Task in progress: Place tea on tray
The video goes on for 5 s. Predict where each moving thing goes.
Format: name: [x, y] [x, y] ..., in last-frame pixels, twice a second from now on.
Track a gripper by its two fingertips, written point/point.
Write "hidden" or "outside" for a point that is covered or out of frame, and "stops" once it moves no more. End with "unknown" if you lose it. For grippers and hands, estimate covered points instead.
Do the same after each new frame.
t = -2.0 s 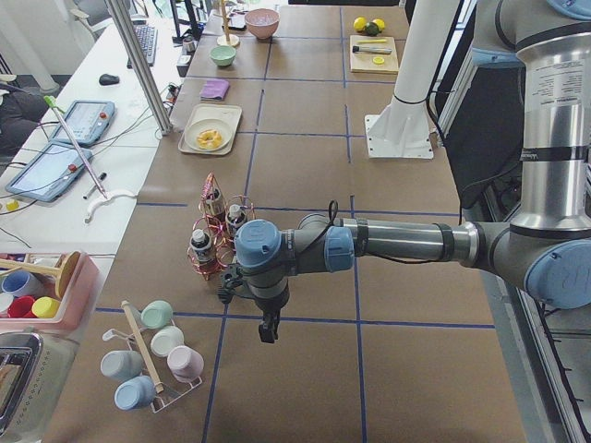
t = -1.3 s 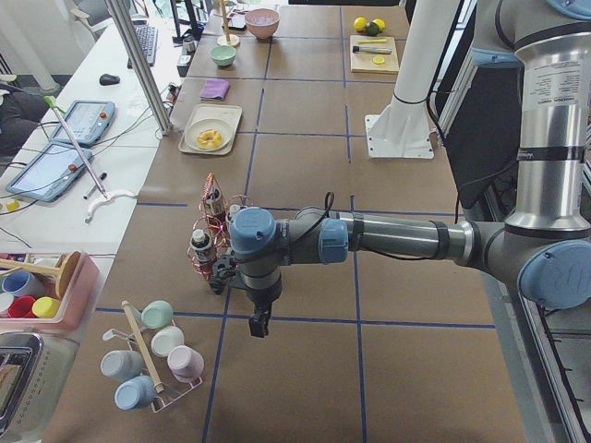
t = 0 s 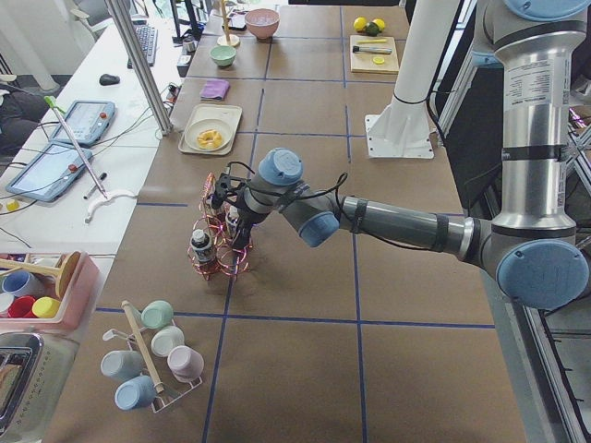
tea bottle with white cap: [237, 227] [237, 227] [237, 227] [237, 227] [237, 227] [236, 223] [232, 216] [234, 206] [249, 182] [252, 158] [261, 138]
robot's left gripper: [234, 242]/[242, 215] [232, 222]/[236, 197] [232, 222]/[235, 199] [231, 221]/[233, 207] [231, 220]/[233, 208] [231, 213]/[233, 205] [223, 206]/[226, 197] [220, 195]/[224, 186] [236, 165]/[238, 155] [240, 143]/[242, 134] [257, 120]/[257, 113]

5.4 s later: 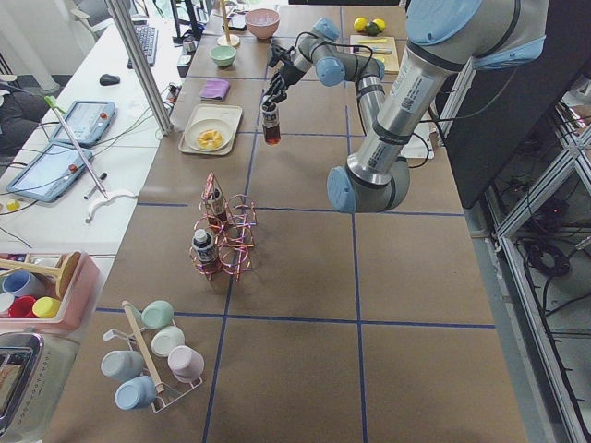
robot's left gripper: [265, 106]/[265, 100] [268, 101]/[267, 96] [271, 103]/[270, 97] [276, 99]/[275, 84] [275, 128]/[278, 112] [267, 199]/[275, 180] [258, 286]/[269, 258] [268, 320]/[277, 288] stops
robot's right gripper: [307, 6]/outside [307, 5]/outside [307, 5]/outside [306, 5]/outside [302, 3]/outside [295, 7]/outside [285, 26]/[282, 20] [285, 56]/[284, 49] [283, 81]/[284, 72] [271, 99]/[273, 88] [267, 106]/[269, 96]

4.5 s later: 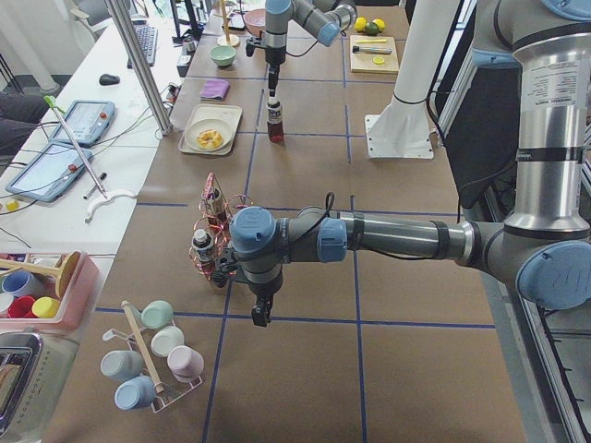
tea bottle with white cap: [274, 119] [274, 119] [274, 119] [274, 119] [274, 119] [267, 114] [253, 104] [241, 97] [234, 97] [226, 97] [224, 97]
robot's right gripper: [272, 98]/[274, 87] [267, 106]/[269, 95] [267, 106]/[269, 98] [268, 106]/[269, 99] [269, 106]/[270, 98] [270, 106]/[271, 100] [262, 98]/[263, 93] [226, 78]/[227, 73] [212, 79]/[214, 74] [215, 83]/[217, 78] [211, 80]/[215, 68]

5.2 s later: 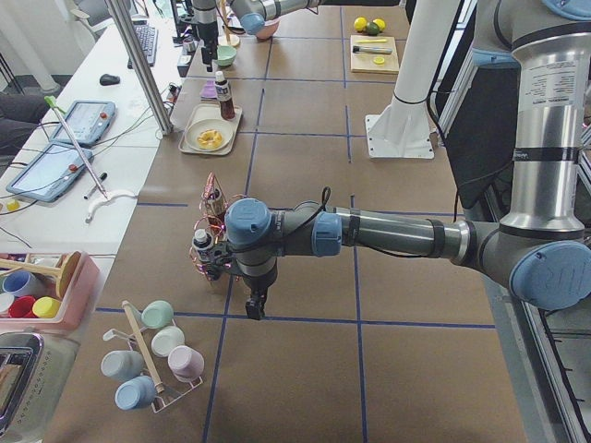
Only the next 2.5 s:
robot's left gripper: [260, 314]/[270, 282] [262, 316]/[271, 284] [266, 323]/[275, 290] [271, 328]/[278, 294] [281, 334]/[288, 300] [281, 333]/[288, 299]
robot's right gripper: [209, 73]/[214, 62] [222, 50]/[225, 39] [258, 22]/[254, 13] [291, 6]/outside [306, 4]/outside [306, 4]/outside

